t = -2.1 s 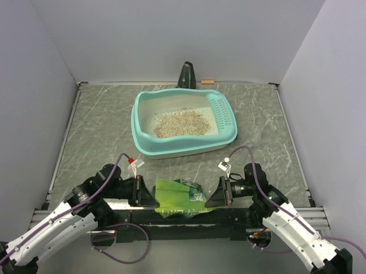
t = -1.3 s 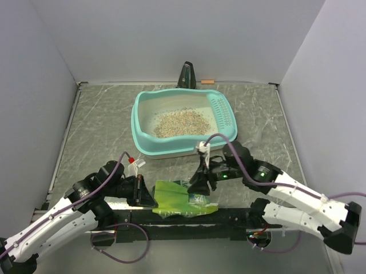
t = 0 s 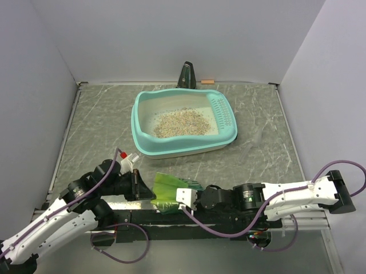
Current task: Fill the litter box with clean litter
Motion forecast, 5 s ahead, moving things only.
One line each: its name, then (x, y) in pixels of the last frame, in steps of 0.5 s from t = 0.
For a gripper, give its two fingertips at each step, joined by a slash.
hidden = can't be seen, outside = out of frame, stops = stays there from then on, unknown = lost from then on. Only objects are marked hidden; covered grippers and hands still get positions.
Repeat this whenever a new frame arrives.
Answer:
green litter bag: (175, 194) (173, 192) (178, 190) (182, 191) (186, 194) (184, 192) (178, 187) (174, 183) stops
robot's left gripper: (155, 196)/(155, 196) (143, 172)/(147, 174) (159, 174)/(163, 180) (172, 179)/(174, 193) (178, 182)/(180, 197) (179, 185)/(179, 185) (168, 177)/(168, 177) (164, 179)/(164, 179) stops
robot's right gripper: (189, 204)/(189, 202) (188, 200)/(188, 200) (193, 196)/(193, 196) (194, 195)/(194, 195) (196, 195)/(196, 195) (197, 192)/(202, 182) (228, 144)/(239, 146) (243, 141)/(246, 145) (243, 134)/(246, 137) (238, 132)/(241, 136) (235, 132)/(238, 135)

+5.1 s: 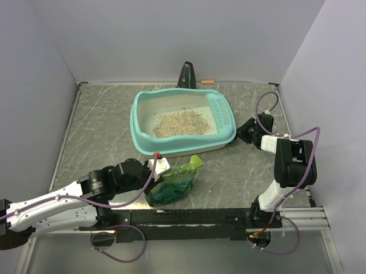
black bag clip: hidden hidden hidden (213, 132) (204, 151) (191, 160) (186, 161) (186, 161) (184, 166) (183, 172) (182, 175)
robot's left gripper: (164, 178)/(164, 178) (164, 178)/(164, 178) (165, 177)/(166, 179) (166, 161)/(171, 171) (176, 161)/(180, 170) (183, 159)/(186, 166) (181, 154)/(183, 161) (181, 156)/(181, 156) (177, 161)/(177, 161) (179, 169)/(179, 169) (179, 170)/(179, 170)
robot's right gripper: (234, 131)/(238, 134) (232, 132)/(232, 132) (246, 122)/(246, 122) (228, 125)/(228, 125) (205, 151)/(205, 151) (194, 158)/(194, 158) (192, 158)/(192, 158) (191, 160)/(191, 159) (197, 169)/(201, 151) (191, 175)/(192, 156) (187, 178)/(187, 161)

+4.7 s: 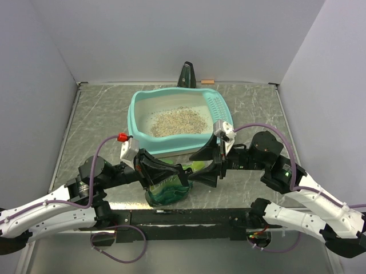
black bag clip: (183, 175) (181, 175) (184, 171) (191, 164) (193, 159) (191, 158) (193, 162) (194, 166) (188, 170) (183, 171) (180, 171)
robot's left gripper: (179, 170)/(179, 170) (179, 169)/(179, 169) (177, 163)/(179, 174) (170, 166)/(175, 178) (169, 172)/(173, 181) (166, 177)/(170, 183) (166, 179)/(167, 182) (166, 181)/(166, 181) stops
robot's right gripper: (188, 176)/(189, 159) (187, 178)/(187, 163) (188, 170)/(188, 170) (197, 163)/(197, 162) (199, 156)/(200, 155) (196, 157)/(196, 156) (199, 162)/(199, 160) (199, 166)/(199, 165) (192, 170)/(191, 169) (184, 167)/(183, 166) (182, 170)/(181, 168)

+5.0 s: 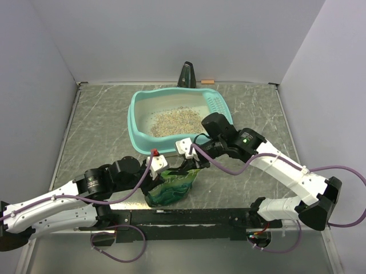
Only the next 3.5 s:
robot's left gripper: (164, 181)/(164, 181) (164, 181)/(164, 181) (164, 181)/(164, 181) (164, 181)/(164, 181) (162, 182)/(162, 182) (162, 182)/(162, 182) (162, 182)/(162, 182) (159, 159)/(168, 178)
robot's right gripper: (182, 170)/(182, 168) (186, 171)/(186, 169) (188, 172)/(187, 170) (191, 172)/(190, 170) (187, 176)/(186, 175) (188, 192)/(181, 172) (187, 171)/(190, 148) (194, 145)/(211, 131)

